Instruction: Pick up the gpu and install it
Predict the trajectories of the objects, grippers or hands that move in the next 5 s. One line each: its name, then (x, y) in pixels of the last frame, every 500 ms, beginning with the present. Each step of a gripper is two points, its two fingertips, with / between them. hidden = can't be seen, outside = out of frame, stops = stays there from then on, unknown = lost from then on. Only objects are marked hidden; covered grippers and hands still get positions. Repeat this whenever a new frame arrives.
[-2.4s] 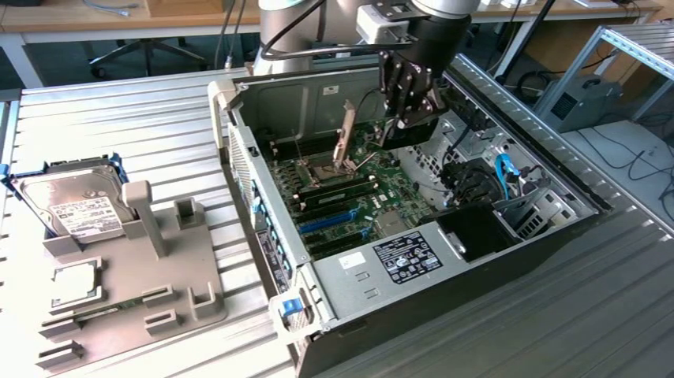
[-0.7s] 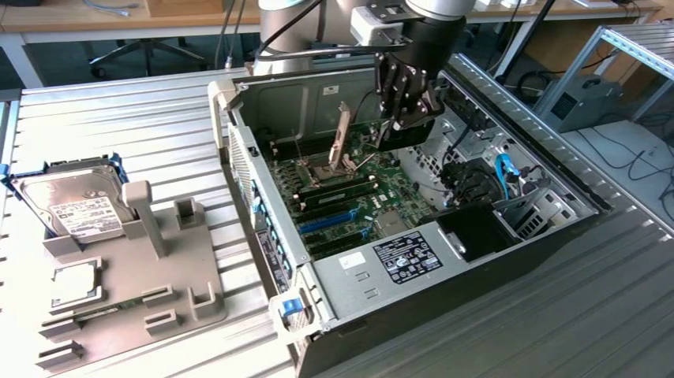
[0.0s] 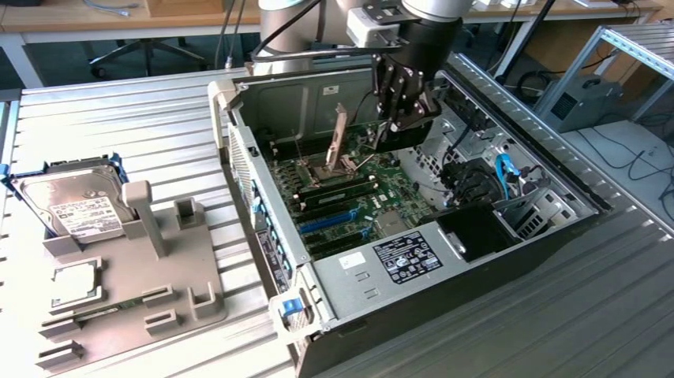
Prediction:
graphics card with black fan: (382, 136) (381, 137) (379, 139) (378, 140) (377, 141) (376, 143) (375, 144) stops
robot gripper: (400, 129)/(397, 124) (399, 130)/(396, 125) (397, 131)/(394, 126) (396, 133)/(393, 127) (395, 134)/(392, 128) (394, 135)/(391, 130) (393, 136)/(390, 131) (393, 138)/(389, 133) stops

